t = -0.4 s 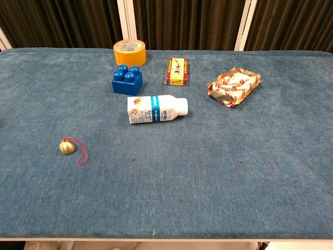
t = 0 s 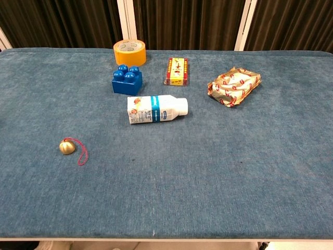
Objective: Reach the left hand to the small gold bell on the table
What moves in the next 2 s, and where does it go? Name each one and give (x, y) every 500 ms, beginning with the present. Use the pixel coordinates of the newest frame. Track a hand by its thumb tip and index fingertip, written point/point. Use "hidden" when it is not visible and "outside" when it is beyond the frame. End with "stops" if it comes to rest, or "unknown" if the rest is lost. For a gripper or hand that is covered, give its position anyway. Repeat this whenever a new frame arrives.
left hand: outside outside (49, 164)/(78, 111) (52, 160)/(74, 126) (57, 157)/(70, 139)

